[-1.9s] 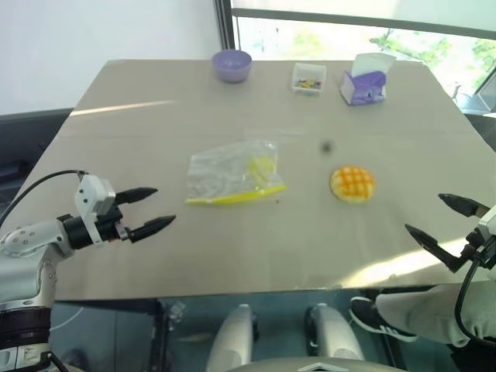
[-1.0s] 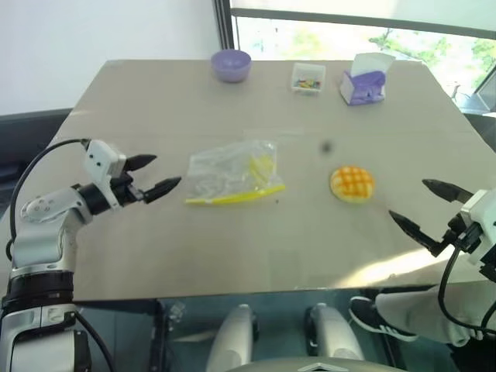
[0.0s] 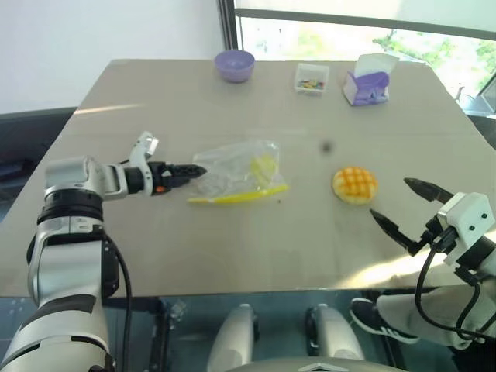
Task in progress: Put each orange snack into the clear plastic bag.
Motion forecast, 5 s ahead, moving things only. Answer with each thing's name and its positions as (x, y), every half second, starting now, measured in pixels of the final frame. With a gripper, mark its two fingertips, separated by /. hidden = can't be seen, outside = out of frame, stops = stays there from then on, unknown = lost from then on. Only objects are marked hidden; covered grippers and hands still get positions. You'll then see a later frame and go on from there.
clear plastic bag with yellow zip: (235, 173) (245, 166) (256, 159) (266, 154) (267, 152) (266, 149) (264, 149) (262, 148) (263, 149) (265, 150) (267, 151)
left gripper: (191, 177)/(207, 170) (207, 170)/(218, 165) (223, 162)/(228, 159) (238, 152)/(241, 149) (243, 149)/(246, 147) (239, 153)/(242, 150) (229, 159)/(236, 160) (243, 160)/(250, 173) (247, 161)/(252, 171) (249, 161)/(251, 164) (251, 162)/(253, 165)
right gripper: (404, 179)/(370, 209) (383, 176)/(352, 208) (363, 173)/(334, 207) (315, 165)/(294, 199) (306, 160)/(292, 187) (303, 159)/(297, 171) (301, 152)/(299, 157) (291, 152)/(290, 157) (288, 153)/(287, 157) (286, 154)/(286, 159) (285, 157)/(283, 161)

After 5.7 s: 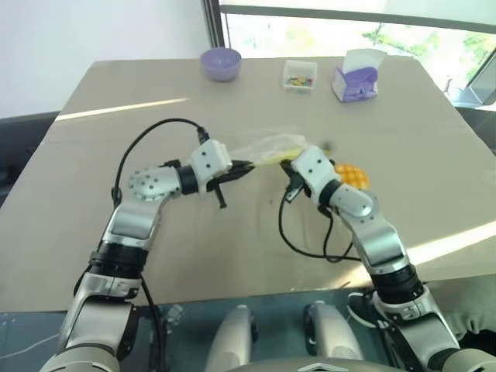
clear plastic bag with yellow zip: (271, 152) (272, 153) (272, 157) (269, 160) (269, 161) (270, 158) (269, 150) (271, 146) (277, 148) (283, 151) (282, 160)
round orange bun: (352, 184) (352, 184) (352, 184) (352, 184) (352, 184) (352, 184) (350, 183) (341, 178) (327, 168) (313, 159) (298, 163)
left gripper: (253, 163)/(255, 167) (254, 163)/(255, 167) (256, 168)/(258, 172) (259, 174)/(261, 178) (257, 176)/(258, 179) (255, 171)/(257, 175) (254, 163)/(257, 166) (253, 159)/(255, 162) (256, 159)/(258, 162) (258, 160)/(261, 163) (265, 173)/(268, 176)
right gripper: (283, 160)/(280, 164) (285, 166)/(282, 169) (285, 166)/(282, 169) (291, 168)/(287, 175) (300, 162)/(288, 181) (307, 153)/(290, 181) (332, 153)/(312, 179) (354, 162)/(327, 178) (339, 158)/(317, 170) (325, 154)/(307, 161) (310, 162)/(296, 169)

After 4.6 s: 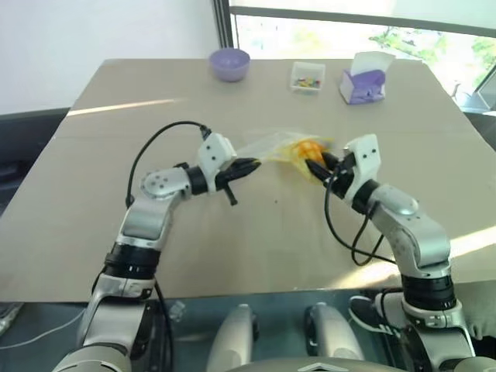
clear plastic bag with yellow zip: (284, 151) (281, 162) (279, 166) (281, 160) (282, 158) (283, 158) (281, 157) (283, 156) (298, 138) (299, 149) (292, 167)
round orange bun: (310, 157) (296, 164) (293, 166) (288, 165) (288, 163) (289, 162) (289, 162) (292, 160) (307, 145) (310, 153) (303, 167)
left gripper: (259, 160)/(261, 163) (267, 177)/(269, 180) (266, 179)/(269, 183) (259, 162)/(261, 166) (257, 156)/(259, 159) (257, 153)/(260, 157) (257, 154)/(259, 158) (255, 152)/(257, 156) (263, 119)/(266, 123) (269, 142)/(271, 146) (268, 172)/(270, 176)
right gripper: (322, 153)/(305, 160) (308, 163)/(294, 171) (303, 166)/(287, 175) (318, 154)/(295, 177) (329, 154)/(308, 183) (329, 151)/(313, 183) (322, 156)/(316, 174) (323, 158)/(322, 164) (343, 122)/(342, 127) (347, 146)/(345, 152) (340, 171)/(331, 186)

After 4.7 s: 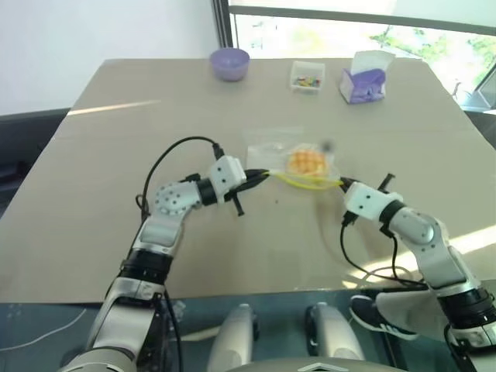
right gripper: (341, 177)/(339, 184) (339, 167)/(325, 188) (314, 167)/(304, 183) (288, 166)/(283, 178) (271, 167)/(270, 173) (280, 171)/(279, 176) (304, 180)/(302, 185) (323, 184)/(321, 189) (334, 184)/(331, 191) (336, 183)/(326, 202) (336, 181)/(335, 186)

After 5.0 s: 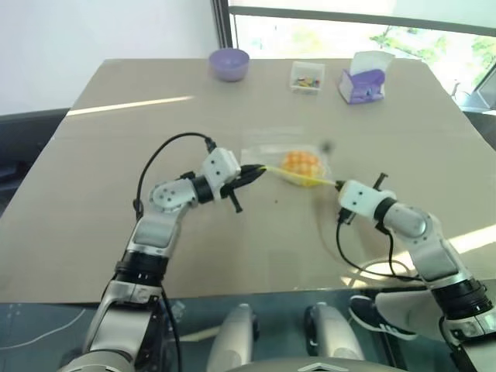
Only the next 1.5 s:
clear plastic bag with yellow zip: (288, 165) (308, 146) (287, 168) (278, 180)
round orange bun: (301, 168) (323, 157) (303, 164) (294, 168)
left gripper: (264, 166)/(267, 169) (267, 117)/(270, 121) (254, 171)/(256, 174) (247, 186)/(256, 212)
right gripper: (336, 181)/(335, 186) (367, 117)/(365, 123) (362, 173)/(359, 178) (369, 183)/(352, 206)

